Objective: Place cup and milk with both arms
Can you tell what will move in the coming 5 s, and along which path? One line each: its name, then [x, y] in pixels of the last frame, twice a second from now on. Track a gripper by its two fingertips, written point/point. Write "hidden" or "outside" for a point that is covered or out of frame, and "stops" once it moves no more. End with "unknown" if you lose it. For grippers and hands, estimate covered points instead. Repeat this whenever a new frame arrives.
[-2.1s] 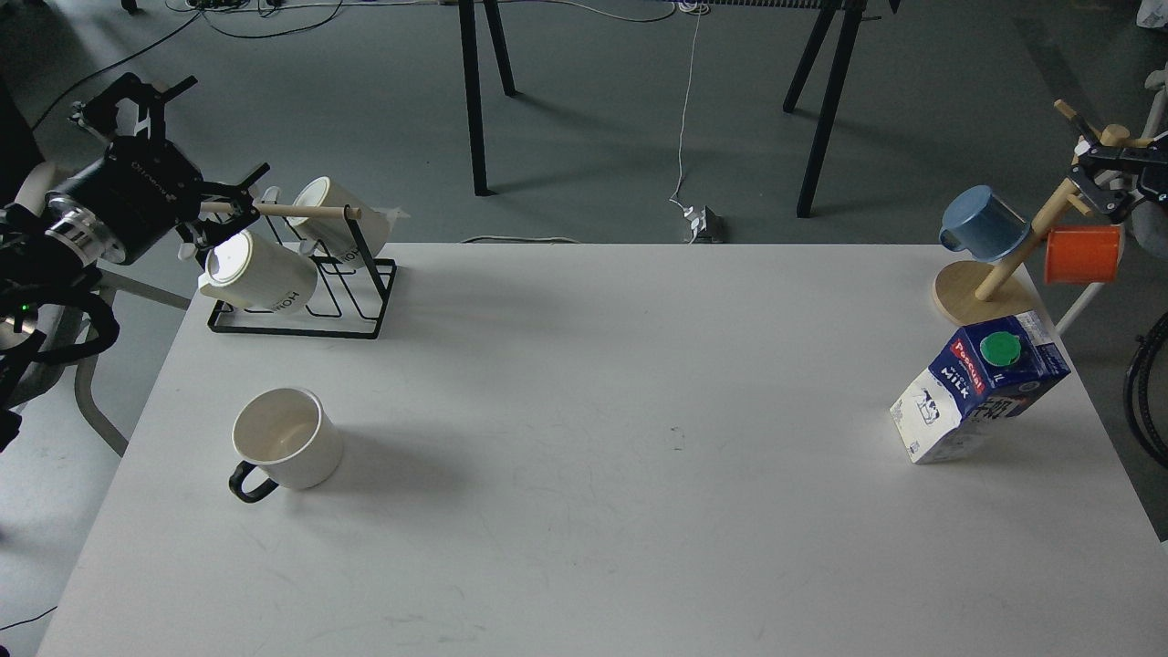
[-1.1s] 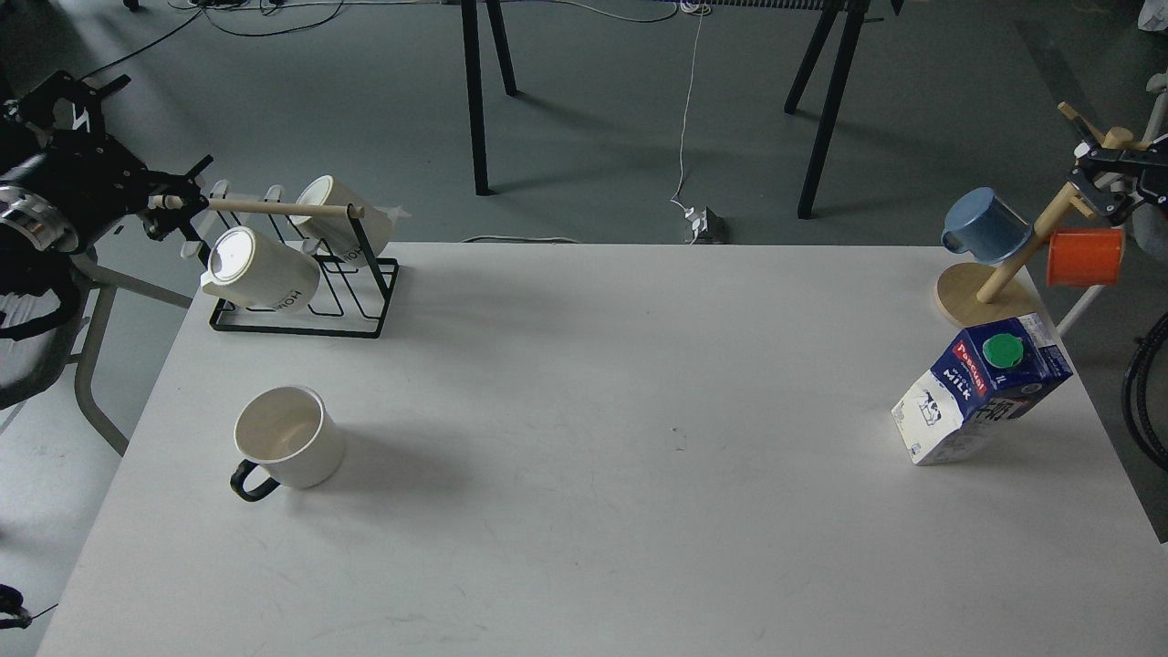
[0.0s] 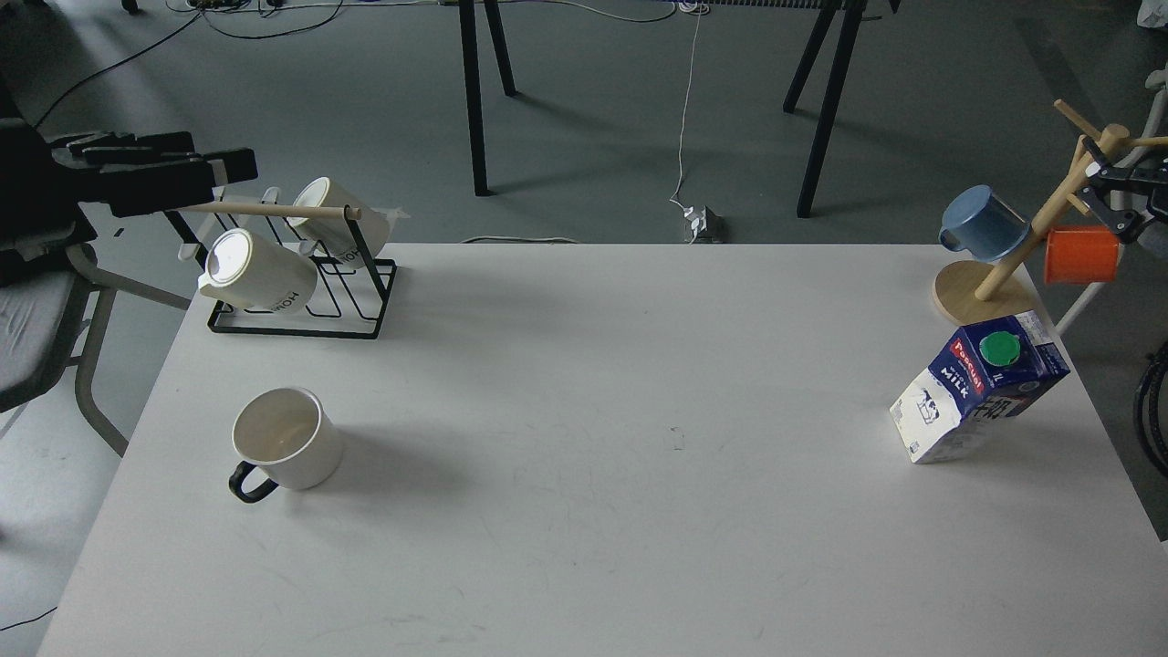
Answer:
white mug with black handle: [287, 442] [287, 442] [287, 442] [287, 442] [287, 442] [287, 442] [287, 442] [287, 442] [293, 446] [315, 452] [354, 392]
robot's left gripper: [245, 171]/[185, 155] [223, 366]/[162, 332] [291, 358]/[235, 329] [248, 239]/[190, 242] [317, 361]/[262, 339] [290, 389]/[234, 362] [287, 410]/[230, 387] [300, 426]/[243, 406] [296, 422]/[272, 414] [292, 445]/[291, 444] [318, 356]/[318, 356]
robot's right gripper: outside/[1091, 152] outside/[1080, 165] outside/[1079, 171] outside/[1078, 181] outside/[1077, 190] outside/[1076, 203] outside/[1076, 202] outside/[1077, 204] outside/[1077, 212] outside/[1077, 223] outside/[1081, 223]

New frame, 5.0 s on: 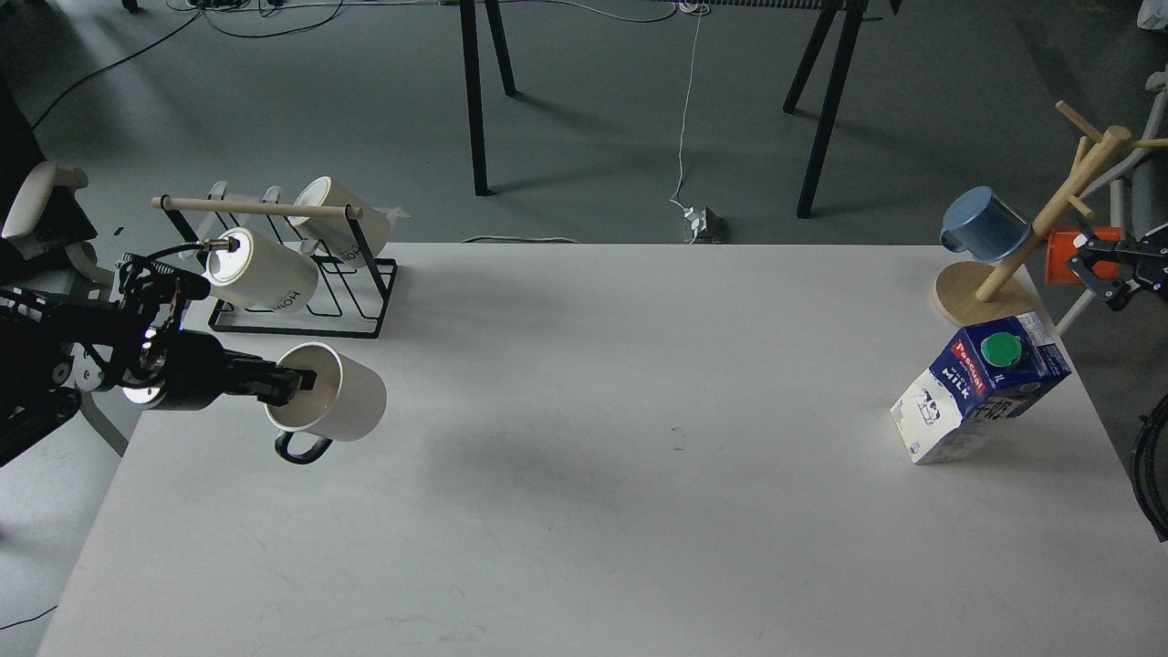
white mug with black handle: [327, 398] [604, 336] [655, 421] [650, 454] [640, 481] [622, 478] [629, 475] [639, 471] stops
robot's left gripper: [307, 378]/[307, 378] [590, 313]/[590, 313] [667, 402]/[667, 401] [651, 443]/[649, 441] [638, 457]/[632, 449] [616, 451]/[608, 440] [620, 453]/[607, 437] [615, 424]/[591, 397] [470, 165]/[448, 181] [74, 89]/[113, 165] [48, 192]/[95, 263]
robot's right gripper: outside/[1078, 225] outside/[1143, 216] outside/[1151, 200] outside/[1162, 193] outside/[1162, 196] outside/[1160, 200] outside/[1159, 208] outside/[1163, 205] outside outside outside

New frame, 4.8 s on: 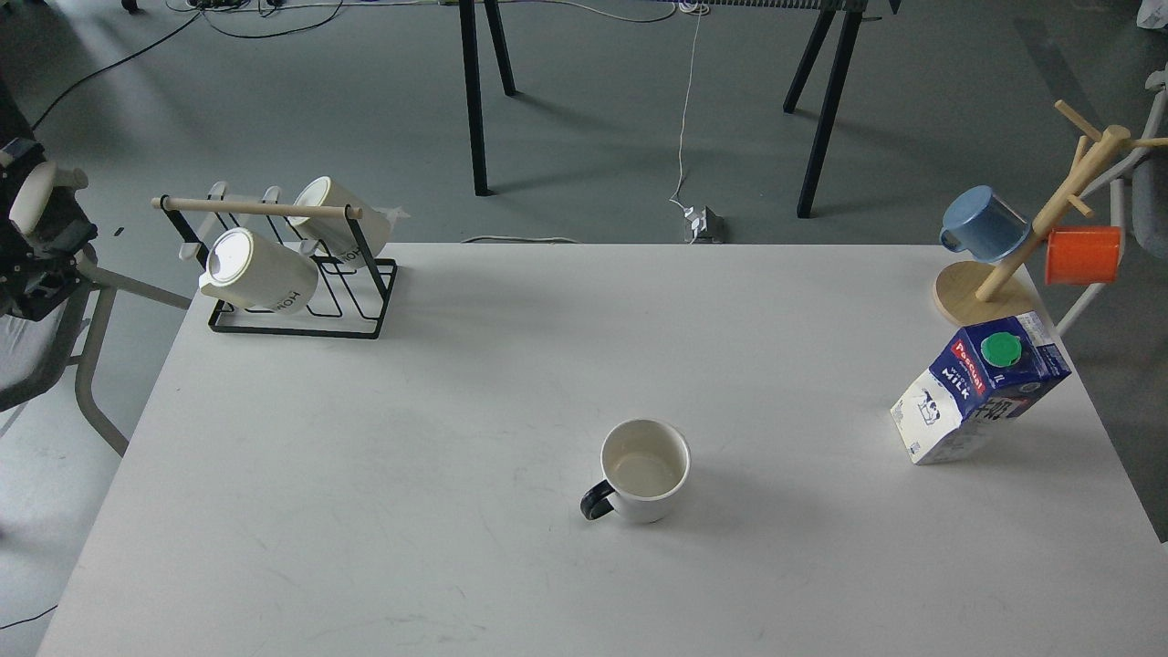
blue and white milk carton: [976, 387] [976, 387] [976, 387] [976, 387] [976, 387] [976, 387] [976, 387] [972, 388] [939, 383] [872, 367] [827, 392]
robot's left gripper: [40, 154]/[89, 227] [54, 213]/[100, 283] [75, 225]/[121, 292] [91, 233]/[136, 300] [106, 252]/[149, 317] [116, 268]/[158, 333] [117, 276]/[158, 340] [129, 286]/[168, 349] [125, 292]/[164, 355] [127, 300]/[165, 363] [132, 302]/[170, 365]
robot's right gripper: outside outside [1119, 516]/[1040, 541] [1055, 496]/[980, 522] [1045, 446]/[970, 473] [1036, 428]/[961, 454] [1014, 407]/[940, 431] [991, 384]/[930, 403] [958, 390]/[921, 402] [878, 376]/[843, 393] [819, 405]/[785, 428]

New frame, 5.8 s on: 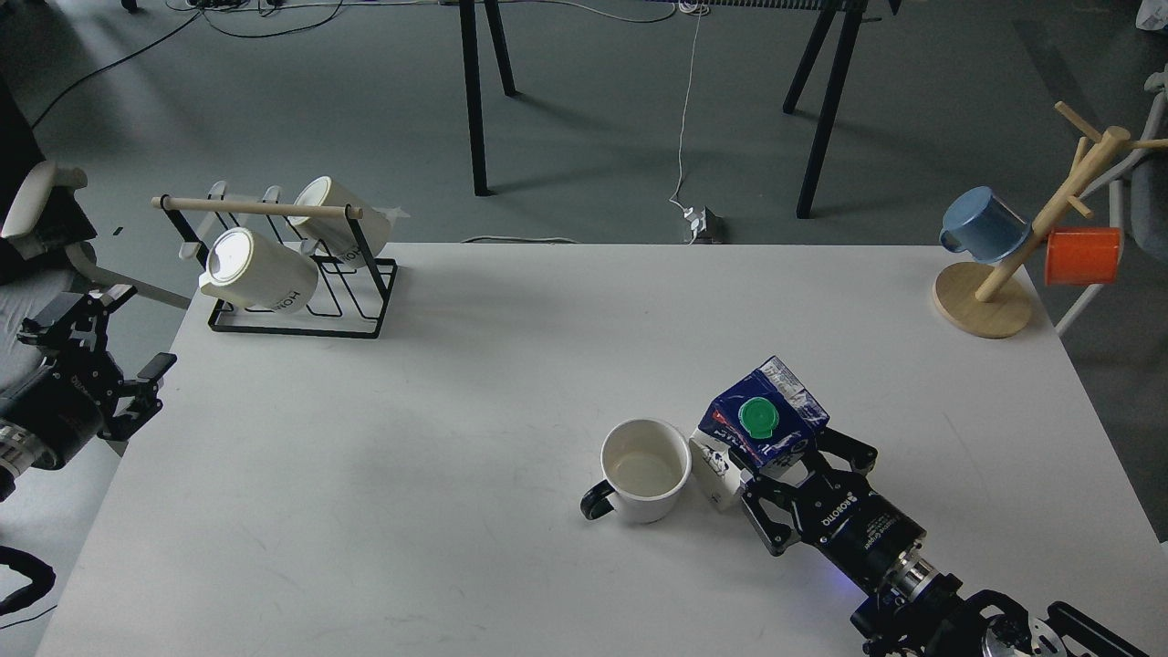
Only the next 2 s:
robot's right gripper: [765, 429]/[729, 459] [780, 428]/[722, 479] [802, 456]/[742, 509] [1001, 422]/[927, 473] [1125, 253]/[1028, 299]

